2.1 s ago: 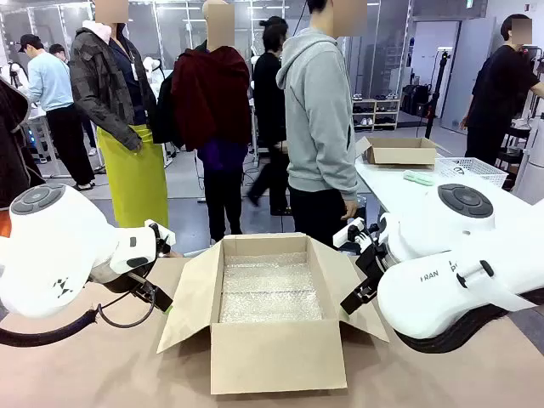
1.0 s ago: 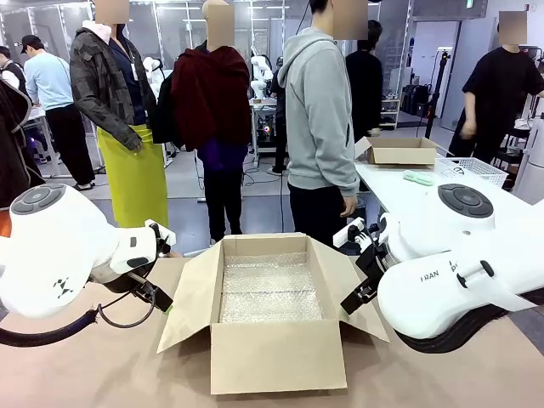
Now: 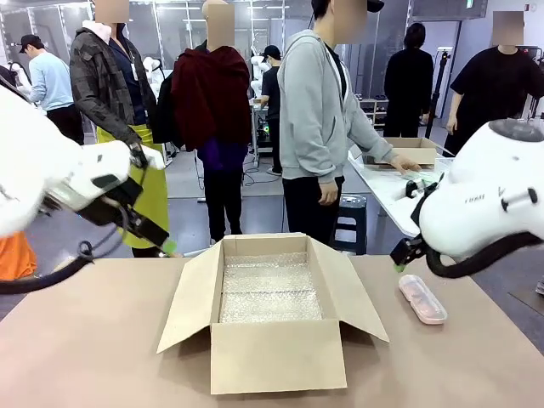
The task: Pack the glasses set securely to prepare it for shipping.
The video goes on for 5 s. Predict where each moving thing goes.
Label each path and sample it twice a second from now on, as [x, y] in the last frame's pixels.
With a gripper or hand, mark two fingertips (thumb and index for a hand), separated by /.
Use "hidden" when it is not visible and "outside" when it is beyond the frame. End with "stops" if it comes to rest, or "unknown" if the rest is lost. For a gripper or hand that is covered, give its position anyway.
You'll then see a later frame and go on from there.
pink glasses case: [422, 299] [422, 299] [422, 299] [423, 300] [423, 300] [422, 287] [421, 274] [379, 247] [329, 249] [322, 251] [310, 250]
green glasses case: [419, 178] [396, 152] hidden hidden [380, 139] hidden hidden hidden hidden hidden hidden
hand on the left: [332, 200]/[320, 203] [379, 166]/[378, 174] [423, 155]/[423, 164] [442, 146]/[442, 155] [454, 135]/[456, 145] [422, 130]/[425, 138] [389, 126]/[394, 131] outside outside [398, 149]/[400, 155] [384, 150]/[387, 156]
hand on the right: [404, 173]/[420, 169] [381, 146]/[391, 149] outside outside outside outside outside outside outside outside outside
robot's left gripper: [172, 248]/[147, 233] [153, 223]/[134, 208] stops
robot's right gripper: [433, 258]/[399, 268] [444, 266]/[409, 271] [446, 288]/[411, 290] [444, 300]/[410, 302] [438, 302]/[410, 303] [428, 301]/[415, 301] [428, 275]/[406, 276] [389, 239]/[373, 246] [326, 246]/[326, 258] [320, 247]/[322, 259] [315, 247]/[318, 259]

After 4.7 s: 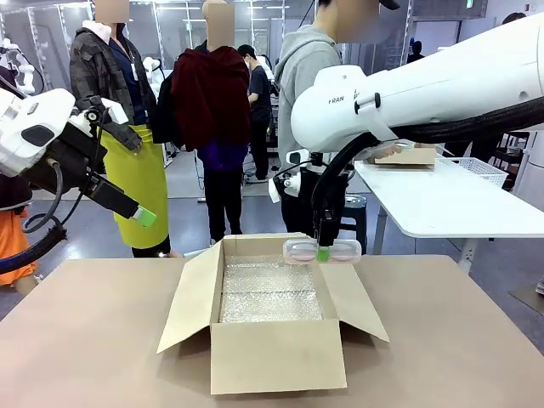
pink glasses case: [322, 251] [302, 249] [289, 261] [275, 274] [275, 282] stops
hand on the left: [395, 148]/[399, 153] [377, 152]/[379, 157] outside outside outside outside outside outside outside [371, 159]/[369, 169] [370, 159]/[369, 171]
robot's right gripper: [319, 247]/[321, 259] [299, 246]/[302, 257] [276, 262]/[278, 273] [273, 271]/[275, 283] [272, 264]/[275, 281] [273, 263]/[275, 280] [273, 263]/[275, 280] [273, 262]/[276, 279] [294, 220]/[292, 236] [351, 211]/[336, 226] [417, 220]/[396, 236]

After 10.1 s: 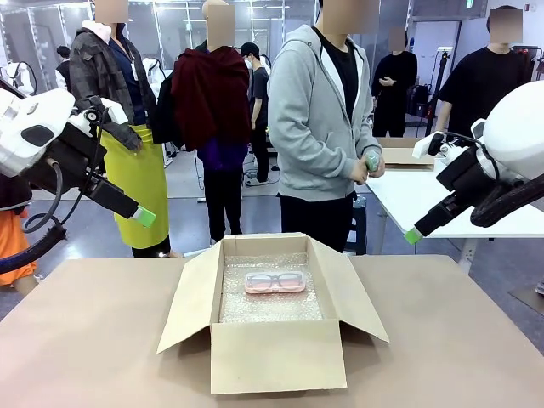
green glasses case: [371, 161] [371, 161] [371, 162] [370, 163] [368, 163] [365, 164] [364, 164] [362, 165] [361, 166] [360, 171] [372, 176]
hand on the left: [365, 162]/[366, 176] [363, 163]/[366, 177] [363, 164]/[366, 178] [362, 165]/[365, 178] [361, 165]/[364, 179] [359, 166]/[363, 179] [358, 167]/[361, 180] [356, 168]/[360, 181] [355, 170]/[358, 182] [355, 173]/[357, 185] [365, 173]/[369, 185]
hand on the right: [369, 156]/[375, 174] [368, 156]/[374, 175] [368, 157]/[374, 175] [367, 158]/[373, 176] [366, 158]/[372, 176] [364, 158]/[370, 177] [363, 159]/[369, 178] [362, 160]/[367, 179] [361, 160]/[366, 180] [359, 163]/[366, 182] [364, 165]/[376, 183]

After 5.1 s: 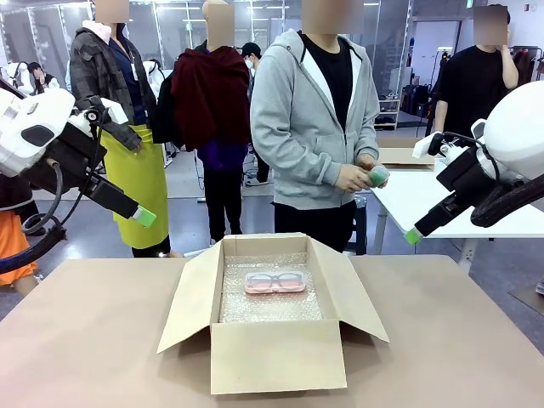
green glasses case: [375, 177] [382, 190] [396, 226] [409, 263] [422, 300] stops
hand on the left: [368, 173]/[372, 184] [382, 178]/[383, 198] [394, 206]/[391, 226] [407, 233]/[399, 255] [419, 261]/[406, 283] [348, 237]/[339, 247] [366, 220]/[359, 228] [400, 202]/[395, 212] [397, 197]/[394, 205] [392, 209]/[384, 214] [408, 188]/[401, 198]
hand on the right: [366, 166]/[379, 184] [371, 168]/[381, 179] [370, 168]/[378, 179] [369, 168]/[375, 179] [368, 168]/[371, 178] [380, 163]/[384, 172] [382, 165]/[387, 173] [381, 171]/[387, 180] [377, 179]/[386, 186] [368, 165]/[373, 171] [376, 149]/[381, 153]
robot's right gripper: [431, 224]/[409, 239] [431, 224]/[409, 239] [431, 224]/[409, 239] [431, 224]/[409, 239] [436, 222]/[410, 232] [448, 228]/[417, 232] [447, 245]/[411, 246] [445, 274]/[408, 273] [444, 297]/[407, 295] [450, 299]/[413, 296] [448, 304]/[412, 301]

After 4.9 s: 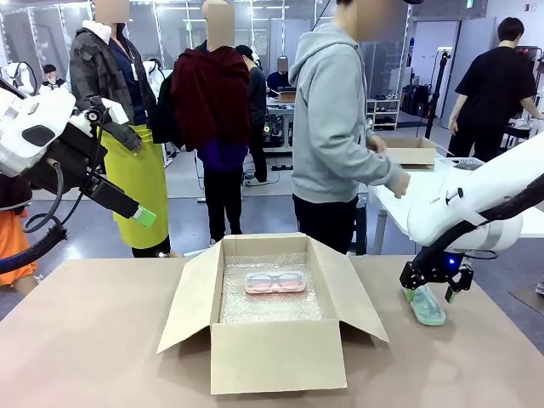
green glasses case: [423, 300] [426, 294] [429, 287] [430, 261] [404, 243] [353, 244] [305, 263] [280, 280] [277, 297] [278, 307] [278, 309]
hand on the left: [406, 187]/[400, 196] [413, 192]/[407, 202] [420, 197]/[415, 208] [409, 212]/[421, 214] [408, 212]/[417, 213] [409, 212]/[418, 212] [408, 209]/[418, 208] [408, 209]/[418, 208] [408, 206]/[417, 206] outside outside
hand on the right: [376, 149]/[381, 153] outside outside outside [392, 153]/[400, 148] outside outside outside outside outside outside
robot's right gripper: [449, 302]/[412, 300] [441, 311]/[416, 309] [442, 308]/[416, 307] [447, 268]/[422, 268] [420, 249]/[406, 255] [360, 244]/[362, 254] [302, 265]/[307, 276] [284, 278]/[287, 290] [282, 300]/[282, 313] [281, 299]/[280, 317] [279, 294]/[279, 315]

